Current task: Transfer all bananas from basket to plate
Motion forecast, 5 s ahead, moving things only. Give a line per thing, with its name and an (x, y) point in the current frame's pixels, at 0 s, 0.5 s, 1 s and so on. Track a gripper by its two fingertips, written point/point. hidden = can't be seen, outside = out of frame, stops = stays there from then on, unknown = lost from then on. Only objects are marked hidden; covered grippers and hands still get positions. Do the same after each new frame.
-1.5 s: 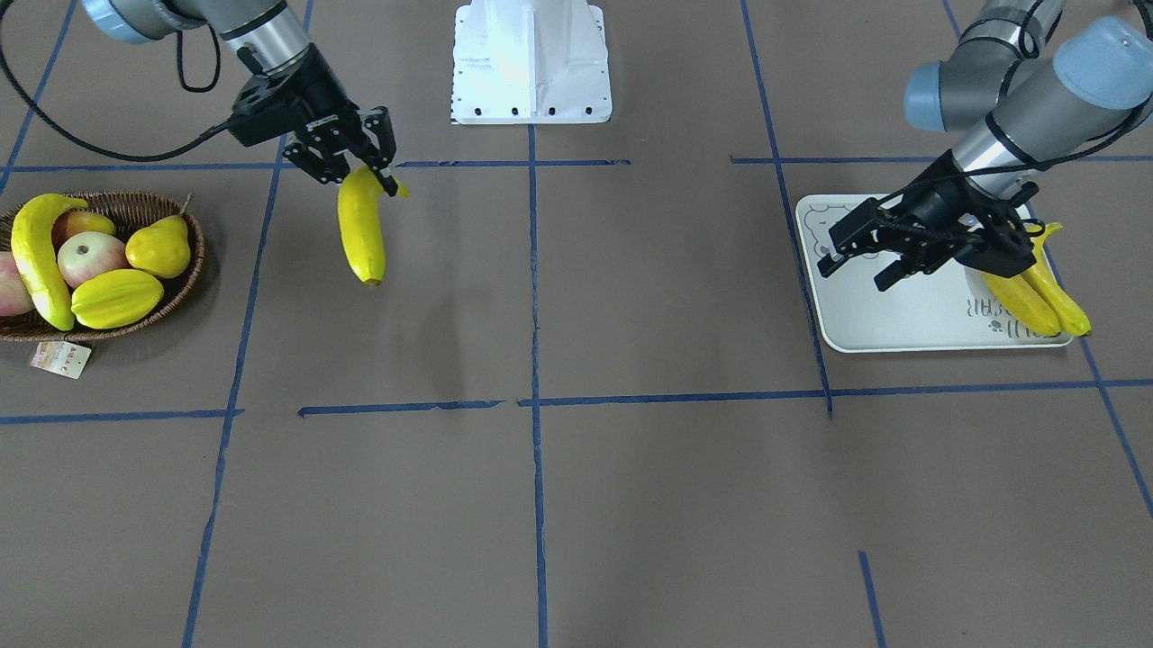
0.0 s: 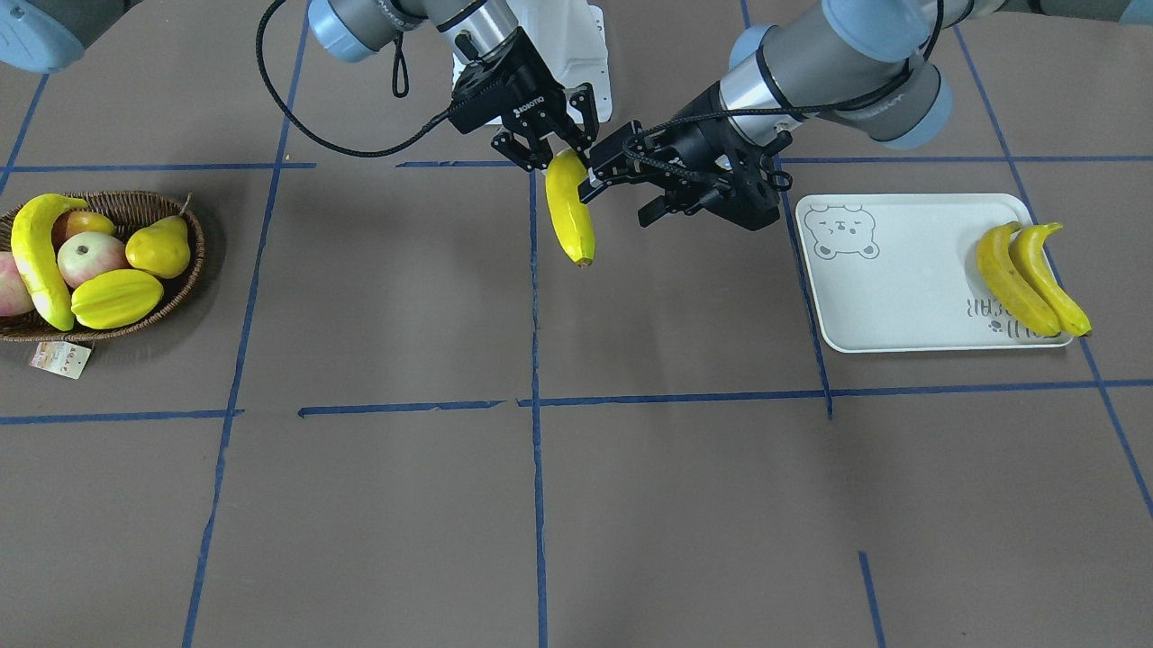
yellow banana: (569, 207) (573, 208) (576, 209) (612, 219) (657, 233) (727, 248) (864, 266) (934, 279) (959, 287) (982, 295) (982, 295)
robot's left gripper: (618, 215)/(563, 194) (591, 216)/(537, 197) (570, 224)/(548, 217) (577, 230)/(556, 223) (615, 250)/(594, 246) (722, 270)/(704, 270) (872, 289)/(858, 298) (966, 296)/(955, 309) (1020, 288)/(1001, 304) (1032, 260)/(987, 276) (998, 250)/(950, 261)
robot's right gripper: (602, 177)/(577, 188) (604, 175)/(580, 186) (605, 174)/(580, 185) (615, 159)/(565, 182) (573, 145)/(515, 173) (472, 178)/(413, 196) (377, 181)/(307, 188) (255, 177)/(178, 186) (173, 171)/(91, 181) (120, 156)/(38, 166) (87, 177)/(13, 191)

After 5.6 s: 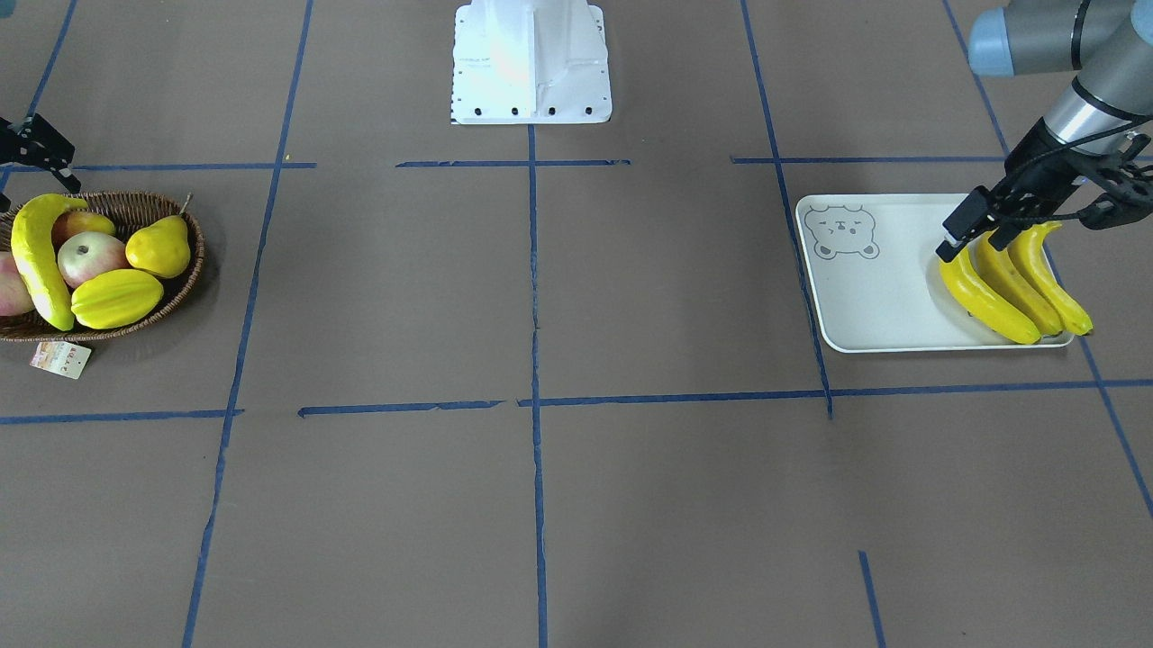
long greenish-yellow banana: (40, 257) (40, 257) (43, 259) (48, 261) (36, 259) (22, 257) (80, 258) (168, 256) (320, 246) (441, 230) (513, 205)
robot's left gripper: (991, 249)/(943, 258) (990, 248)/(942, 258) (989, 249)/(940, 258) (986, 249)/(937, 258) (981, 248)/(933, 258) (974, 248)/(925, 255) (960, 248)/(910, 251) (886, 258)/(834, 248) (766, 247)/(717, 236) (700, 230)/(653, 233) (645, 217)/(602, 239)
robot's right gripper: (77, 193)/(14, 210) (75, 209)/(16, 224) (79, 227)/(38, 238) (72, 231)/(44, 239) (44, 229)/(17, 236) (48, 217)/(20, 224) (82, 208)/(52, 215) (194, 223)/(164, 231) (357, 216)/(330, 226) (481, 184)/(455, 194) (543, 164)/(518, 176)

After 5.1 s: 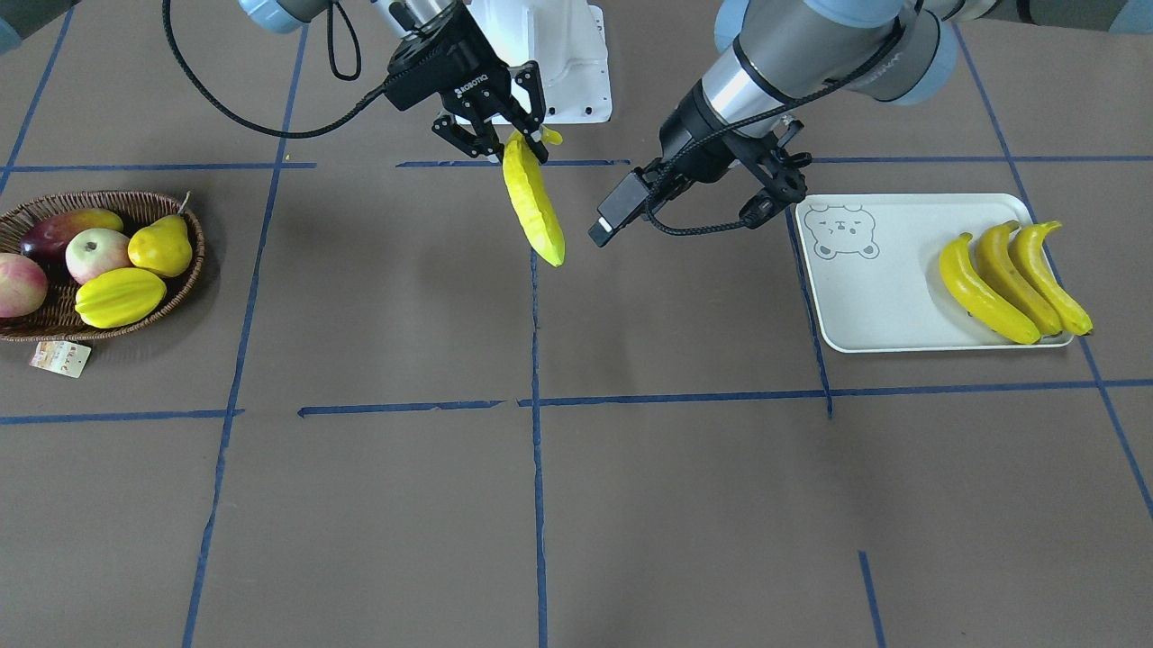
long greenish-yellow banana: (533, 198) (543, 192) (553, 185) (559, 181) (560, 180) (560, 180) (565, 180) (653, 204) (752, 232) (831, 253) (900, 270)
robot's left gripper: (630, 213)/(588, 237) (598, 197)/(556, 218) (577, 183)/(536, 201) (571, 191)/(539, 204) (566, 200)/(545, 210) (562, 204)/(545, 211) (575, 211)/(558, 218) (653, 245)/(637, 253) (793, 267)/(779, 277) (911, 258)/(895, 268) (953, 275)/(938, 286)
robot's right gripper: (553, 161)/(529, 173) (567, 151)/(543, 165) (570, 148)/(546, 162) (572, 145)/(548, 158) (573, 144)/(549, 157) (575, 142)/(547, 158) (583, 122)/(523, 156) (514, 135)/(453, 163) (380, 186)/(313, 204) (232, 223)/(155, 240) (29, 205)/outside

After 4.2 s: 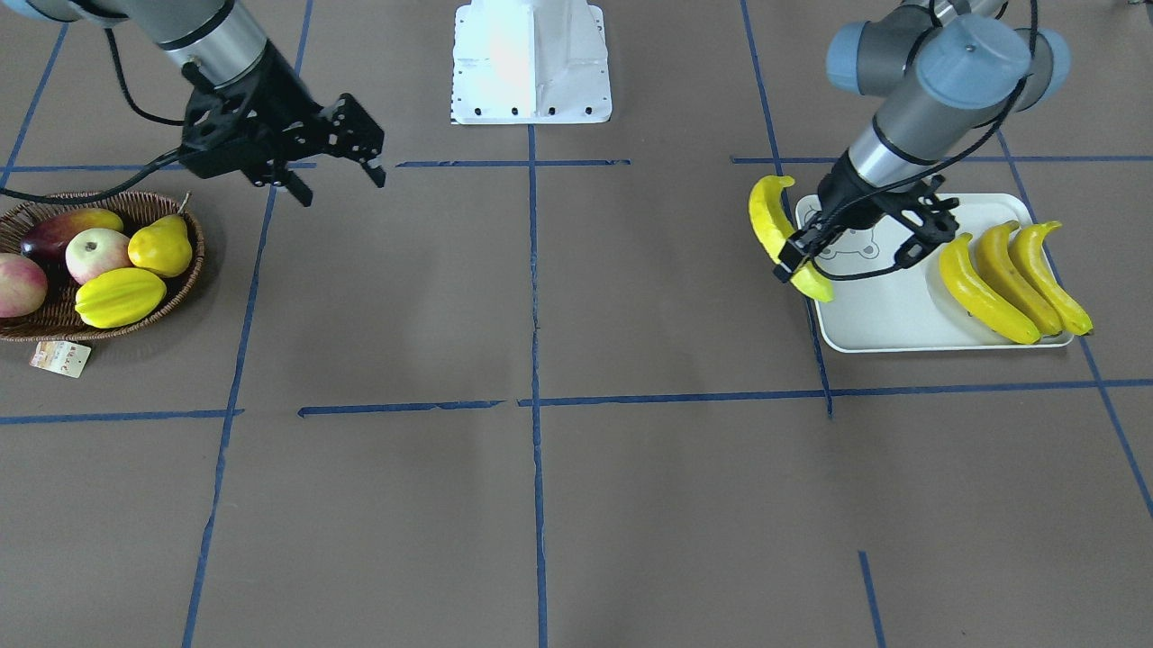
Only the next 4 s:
long greenish-yellow banana: (786, 241) (855, 259) (924, 276) (976, 292) (966, 302) stops
robot's left gripper: (841, 262)/(826, 272) (931, 263)/(915, 272) (967, 286)/(953, 298) (996, 313)/(981, 327) (1044, 300)/(999, 327) (1142, 281)/(1078, 287) outside outside outside
robot's right gripper: (329, 204)/(259, 221) (163, 223)/(81, 244) outside outside outside outside outside stops

